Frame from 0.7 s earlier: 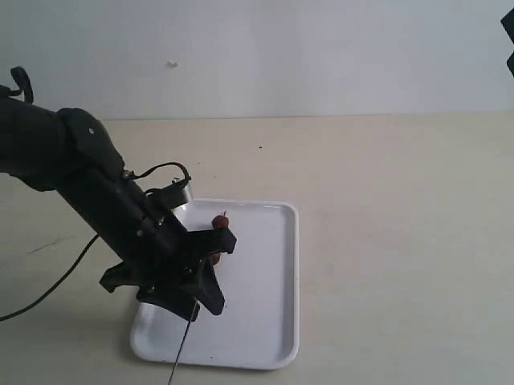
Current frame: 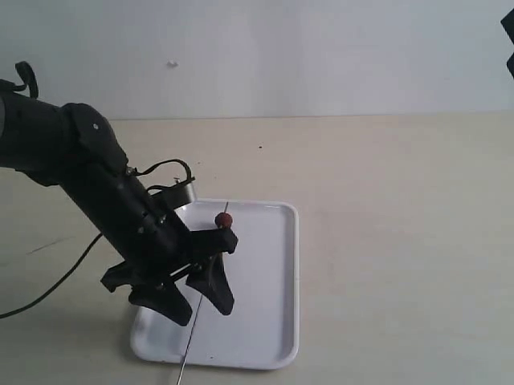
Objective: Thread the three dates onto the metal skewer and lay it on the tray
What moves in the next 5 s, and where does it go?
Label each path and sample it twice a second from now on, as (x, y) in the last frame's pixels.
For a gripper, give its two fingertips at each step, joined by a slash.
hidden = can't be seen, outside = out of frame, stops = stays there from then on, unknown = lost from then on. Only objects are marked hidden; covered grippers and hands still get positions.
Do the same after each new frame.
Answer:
robot's left gripper: (193, 323)/(236, 314) (158, 276)/(176, 275) (103, 149)/(104, 149) outside outside outside outside outside outside outside outside
robot's right gripper: (512, 74)/(512, 74) (512, 67)/(512, 67) (503, 43)/(504, 43) outside outside outside outside outside stops

